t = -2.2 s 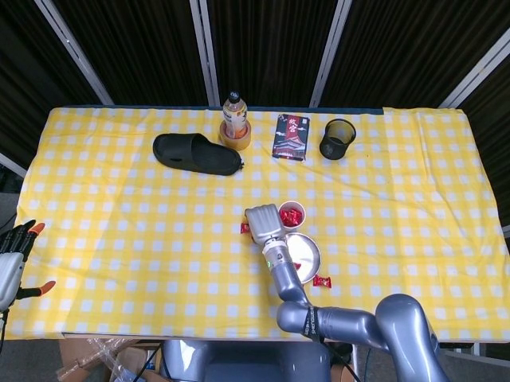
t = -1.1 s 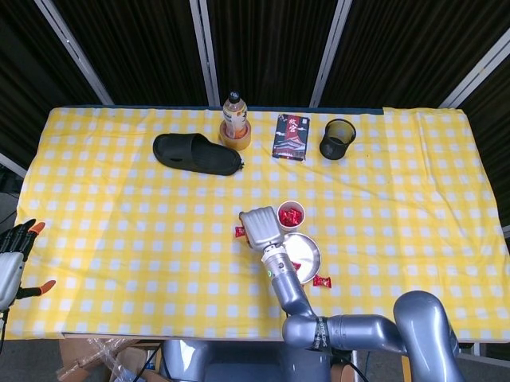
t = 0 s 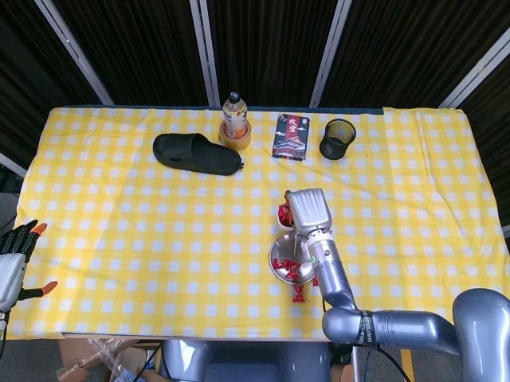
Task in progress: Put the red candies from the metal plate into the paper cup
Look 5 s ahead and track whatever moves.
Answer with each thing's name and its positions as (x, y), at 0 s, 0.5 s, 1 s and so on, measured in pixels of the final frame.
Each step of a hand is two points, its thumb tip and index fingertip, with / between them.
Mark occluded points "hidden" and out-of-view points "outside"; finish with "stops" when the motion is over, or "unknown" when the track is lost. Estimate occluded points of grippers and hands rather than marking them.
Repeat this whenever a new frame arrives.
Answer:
red wrapped candy: (322, 281) (322, 281) (322, 281) (322, 281) (322, 281) (322, 281) (322, 281) (322, 281) (324, 283) (324, 280) (308, 249)
right robot hand: (291, 213)/(288, 205) (292, 215)/(288, 205) (294, 220)/(286, 195) (318, 252)/(308, 223) (340, 282)/(331, 258) (335, 296)/(327, 270) (331, 291)/(325, 267) (331, 290)/(326, 271) (331, 286)/(328, 276) (329, 281)/(328, 274) (314, 251)/(313, 243)

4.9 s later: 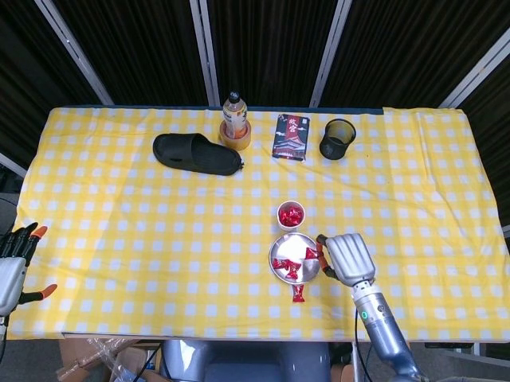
red wrapped candy: (314, 254) (282, 230) (284, 214) (291, 213) stops
right robot hand: (320, 255)/(319, 247) (288, 232)/(288, 223) (292, 217)/(290, 208) (297, 216)/(295, 206) (298, 219)/(292, 196) (305, 279)/(292, 253) (301, 292)/(284, 279) (298, 296)/(279, 288) (299, 296)/(281, 289) (302, 298)/(290, 290) (306, 300)/(297, 296)

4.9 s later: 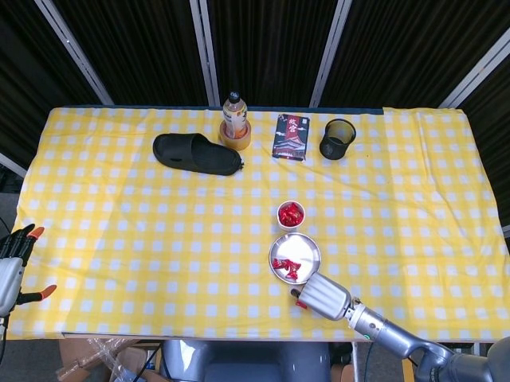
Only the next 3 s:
red wrapped candy: (304, 301) (305, 298) (305, 278) (297, 241) (286, 221) (288, 215) (290, 213)
right robot hand: (305, 301)/(296, 297) (307, 298)/(299, 294) (308, 279)/(302, 274) (301, 244)/(296, 236) (292, 225)/(285, 215) (295, 220)/(287, 206) (302, 216)/(293, 195)

